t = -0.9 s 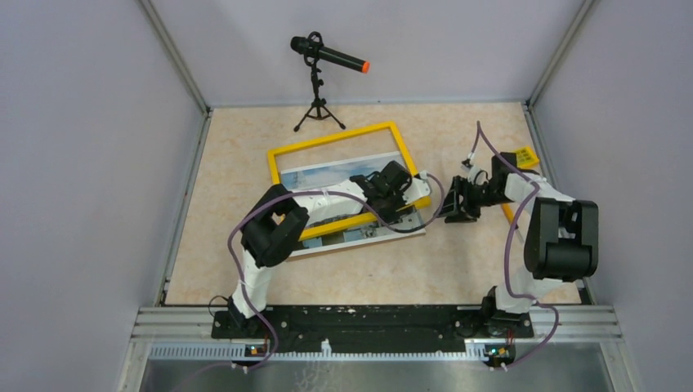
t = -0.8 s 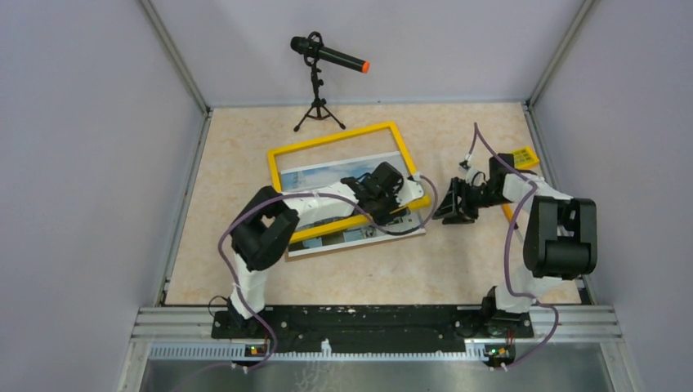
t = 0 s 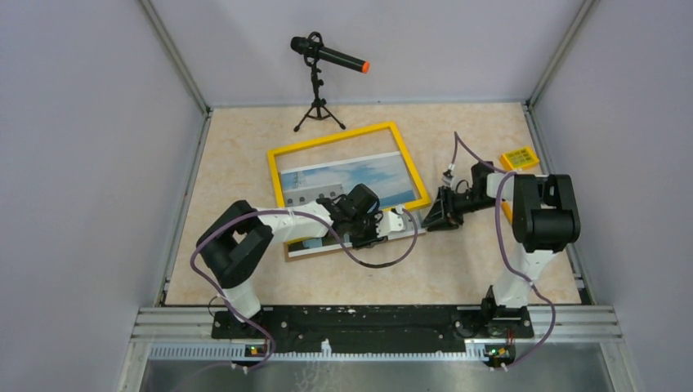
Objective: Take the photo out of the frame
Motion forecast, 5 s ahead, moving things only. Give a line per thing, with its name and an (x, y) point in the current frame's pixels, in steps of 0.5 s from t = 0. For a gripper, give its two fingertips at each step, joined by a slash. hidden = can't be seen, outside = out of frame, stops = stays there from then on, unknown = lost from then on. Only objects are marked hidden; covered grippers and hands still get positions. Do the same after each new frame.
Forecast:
yellow picture frame: (344, 179) (341, 178) (341, 178) (341, 178) (342, 176) (342, 174) (342, 174) (342, 174) (342, 174) (345, 182) (348, 199)
seaside building photo: (349, 204) (344, 201) (344, 201) (344, 201) (346, 200) (348, 204) (347, 209) (335, 193) (302, 129) (319, 151) (338, 186)
robot's left gripper: (371, 237)/(372, 247) (373, 236)/(374, 245) (375, 235)/(376, 244) (374, 229)/(378, 248) (369, 221)/(375, 246) (369, 224)/(370, 229) (373, 247)/(373, 247) (345, 184)/(345, 184) (295, 103)/(295, 103) (323, 126)/(323, 126) (358, 191)/(358, 191)
robot's right gripper: (422, 225)/(427, 229) (416, 224)/(419, 226) (413, 226)/(416, 228) (410, 228)/(410, 228) (408, 223)/(408, 223) (412, 222)/(412, 222) (425, 200)/(432, 212) (437, 181)/(450, 189) (415, 170)/(433, 170) (413, 176)/(423, 175) (425, 211)/(428, 211)

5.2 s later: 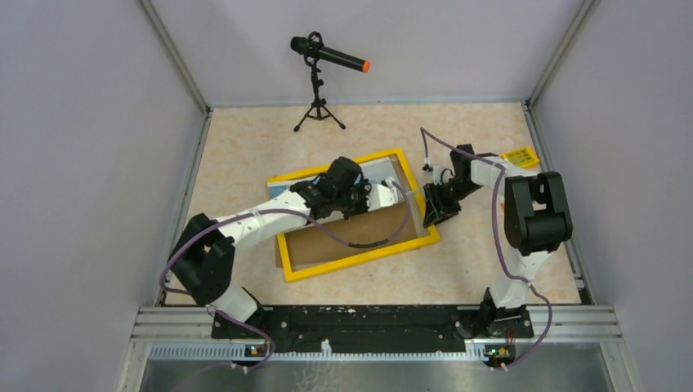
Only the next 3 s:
seaside building photo: (337, 193) (343, 207) (345, 214) (345, 214) (343, 211) stops
robot's left gripper: (367, 205)/(367, 205) (367, 225)/(366, 255) (326, 248)/(325, 278) (298, 240)/(301, 270) (294, 198)/(303, 229) (238, 151)/(260, 158) (226, 189)/(248, 184)
robot's right gripper: (425, 226)/(431, 225) (431, 226)/(448, 230) (436, 216)/(453, 219) (437, 217)/(454, 218) (441, 197)/(460, 193) (470, 146)/(495, 142) (481, 178)/(501, 186)

